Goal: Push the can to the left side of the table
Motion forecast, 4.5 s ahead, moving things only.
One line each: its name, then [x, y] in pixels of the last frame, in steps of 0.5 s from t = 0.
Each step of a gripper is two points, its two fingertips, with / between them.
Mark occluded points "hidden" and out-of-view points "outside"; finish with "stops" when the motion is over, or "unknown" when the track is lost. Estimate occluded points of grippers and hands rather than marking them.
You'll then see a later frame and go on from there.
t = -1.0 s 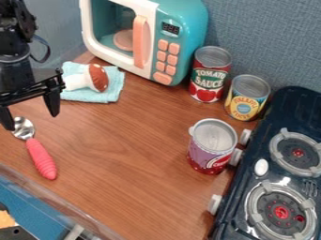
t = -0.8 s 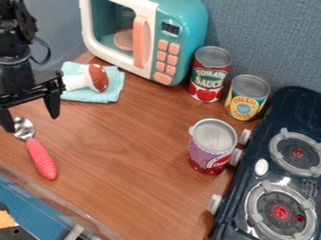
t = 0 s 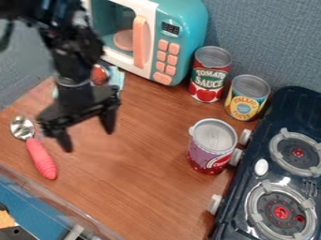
purple and red can: [212, 147] [212, 147] [212, 147] [212, 147] [211, 147] [196, 142] [170, 134] [143, 126] [114, 119] [85, 112]
black robot gripper: [69, 152]/[110, 134] [141, 156]/[176, 139] [198, 160]/[233, 148] [213, 166]/[247, 154] [216, 171]/[248, 159] [198, 167]/[229, 154] [172, 162]/[202, 148] [146, 155]/[174, 140] [119, 145]/[146, 129] [93, 135]/[118, 117]

